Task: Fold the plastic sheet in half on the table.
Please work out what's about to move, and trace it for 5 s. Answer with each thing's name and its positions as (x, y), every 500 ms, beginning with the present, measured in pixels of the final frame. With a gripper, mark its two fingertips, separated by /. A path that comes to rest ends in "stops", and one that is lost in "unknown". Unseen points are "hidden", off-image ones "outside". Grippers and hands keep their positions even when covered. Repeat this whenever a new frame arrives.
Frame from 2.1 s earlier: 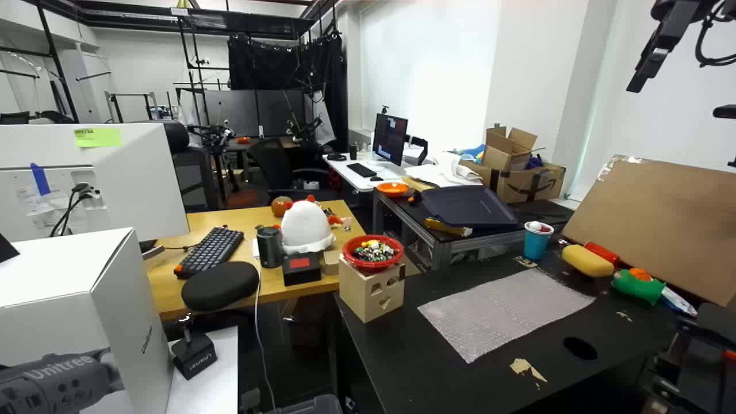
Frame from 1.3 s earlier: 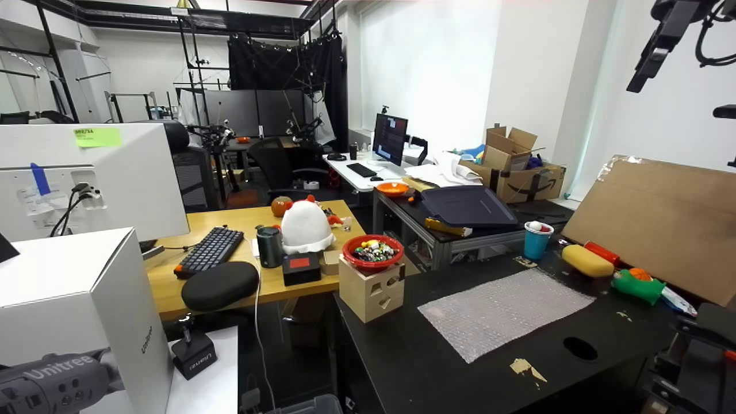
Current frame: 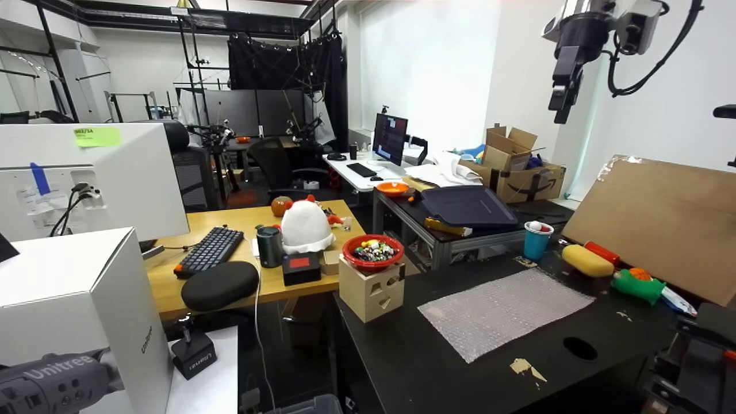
gripper: (558, 123)/(553, 111) (517, 157)/(503, 149) (488, 181)/(467, 178) (484, 199)/(461, 199) (480, 217)/(459, 216) (480, 237)/(461, 240) (477, 256)/(455, 262) (469, 264)/(445, 271) (469, 262)/(444, 268) (482, 261)/(454, 263) (506, 277)/(477, 272)

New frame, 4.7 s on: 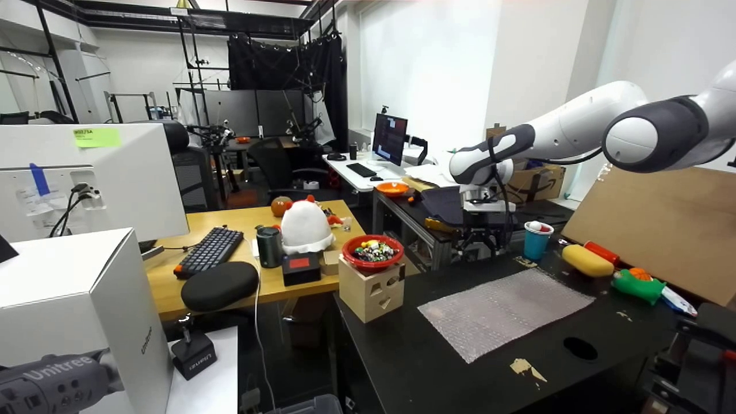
gripper: (492, 264)/(464, 264) (511, 282)/(482, 276) (523, 272)/(497, 264) (543, 279)/(515, 275) (566, 287)/(541, 285) (577, 276)/(555, 278) (568, 271)/(548, 274) (566, 273)/(547, 277) (564, 274)/(546, 279) stops

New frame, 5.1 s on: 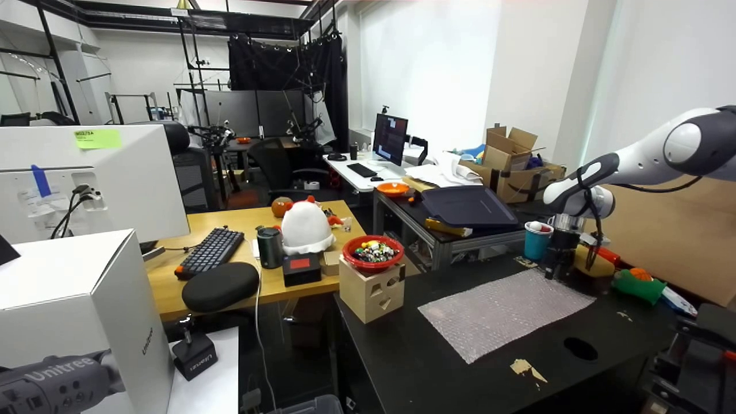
translucent bubble wrap sheet: (503, 310) (503, 310) (497, 314) (493, 315) (492, 315) (491, 311) (506, 288) (525, 282) stops
gripper: (561, 277)/(549, 278) (561, 283)/(553, 284) (560, 294)/(555, 294) (558, 295)/(554, 295) (557, 295)/(555, 295) (555, 294)/(555, 294) (569, 281)/(568, 281) (586, 274)/(585, 274) (590, 266)/(589, 267) (588, 257)/(587, 258) (585, 251)/(584, 252)

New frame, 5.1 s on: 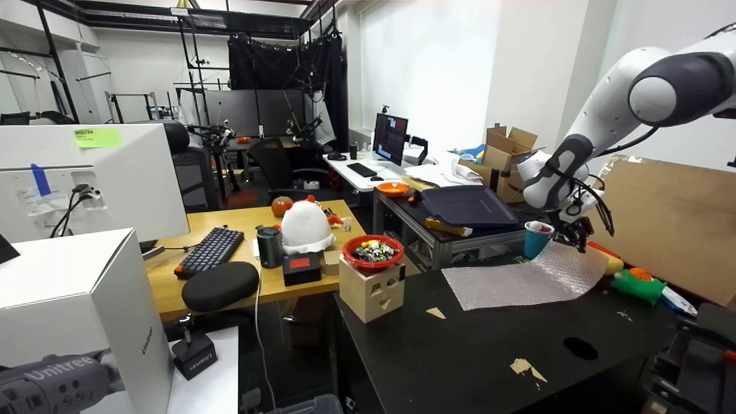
translucent bubble wrap sheet: (529, 279) (523, 279) (514, 279) (505, 281) (494, 282) (483, 284) (471, 286) (463, 286) (457, 286) (450, 286) (446, 287)
gripper: (584, 250)/(583, 251) (572, 246)/(571, 247) (560, 243)/(559, 244) (548, 247)/(547, 248) (537, 249)/(536, 250) (525, 247)/(524, 248) (513, 250)/(512, 251) (497, 249)/(496, 250) (488, 251)/(487, 252) (473, 259)/(473, 261) (463, 265)/(462, 266)

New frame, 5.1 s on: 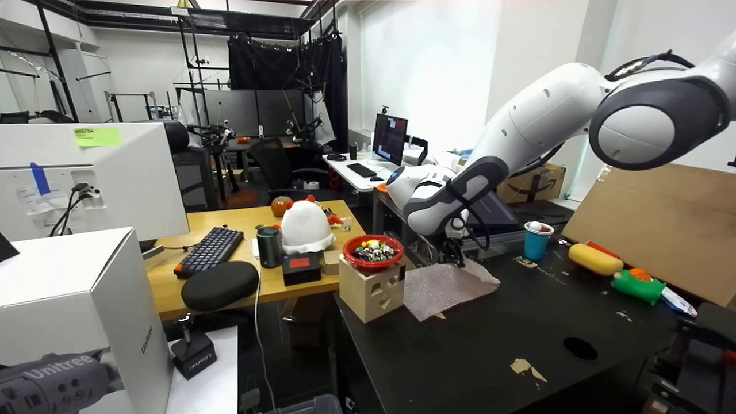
gripper: (462, 264)/(461, 266) (456, 265)/(456, 267) (453, 269)/(452, 270) (441, 259)/(440, 260) (435, 264)/(433, 265) (426, 269)/(424, 270) (420, 265)/(419, 265) (422, 269)/(419, 270) (430, 264)/(414, 267) (437, 250)/(414, 253) (466, 248)/(448, 254)

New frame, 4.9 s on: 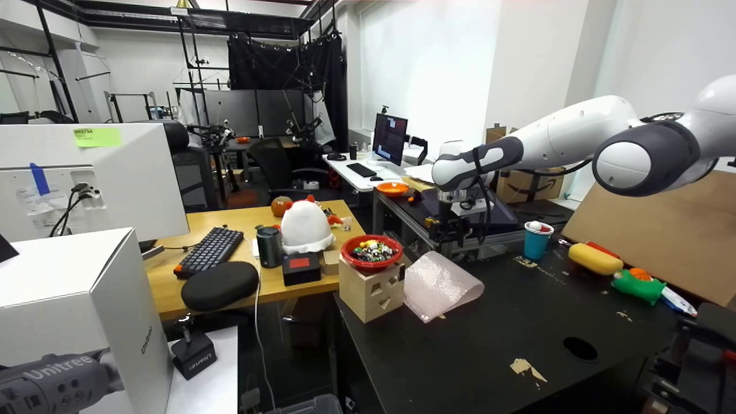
gripper: (458, 247)/(438, 252) (471, 247)/(460, 257) (464, 243)/(463, 257) (456, 237)/(466, 250) (448, 249)/(466, 258) (452, 262)/(474, 269) (455, 262)/(476, 268) (447, 256)/(467, 263) (442, 263)/(459, 273) (439, 258)/(454, 271) (449, 276)/(464, 289)

